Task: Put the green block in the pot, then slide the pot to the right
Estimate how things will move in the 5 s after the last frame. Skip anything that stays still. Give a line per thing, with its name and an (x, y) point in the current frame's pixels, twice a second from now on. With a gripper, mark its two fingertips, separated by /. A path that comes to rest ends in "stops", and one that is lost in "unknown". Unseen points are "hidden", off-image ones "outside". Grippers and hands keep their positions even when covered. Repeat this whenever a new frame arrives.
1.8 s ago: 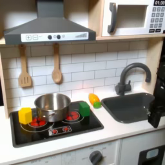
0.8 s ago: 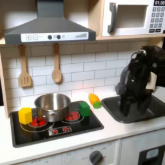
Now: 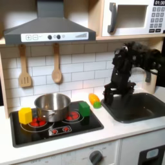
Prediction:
gripper: (109, 106)/(122, 103) (100, 100)/(113, 97) (93, 97)/(105, 95) (89, 96)/(100, 94) (85, 97)/(97, 95) (82, 98)/(94, 97) (79, 100)/(91, 99) (78, 104)/(90, 103) (78, 109)/(90, 108) (78, 112)/(90, 111) (78, 113)/(90, 112)

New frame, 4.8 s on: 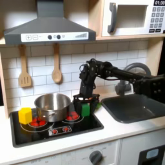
green block: (85, 109) (85, 109) (86, 109) (87, 107) (86, 102) (82, 99) (75, 95) (66, 91) (58, 94) (51, 102) (46, 107)
gripper: (78, 113)/(89, 111) (78, 114)/(90, 112) (82, 113)/(88, 113) (83, 112)/(89, 111) (82, 105)/(89, 104) (76, 102)/(83, 101) (68, 95)/(74, 94) (60, 94)/(67, 93) (52, 94)/(59, 93) (48, 95)/(59, 93) (47, 96)/(59, 95)

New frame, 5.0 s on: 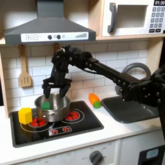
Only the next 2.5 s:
green block: (46, 107) (46, 107) (48, 107) (55, 107) (61, 107) (67, 108)
steel pot: (53, 107) (53, 107) (55, 107) (63, 108) (68, 109) (74, 110)
gripper: (47, 96)/(59, 95) (48, 103)/(61, 101) (51, 108)/(63, 107) (59, 110)/(72, 108) (66, 109)/(79, 108) (72, 110)/(85, 109)

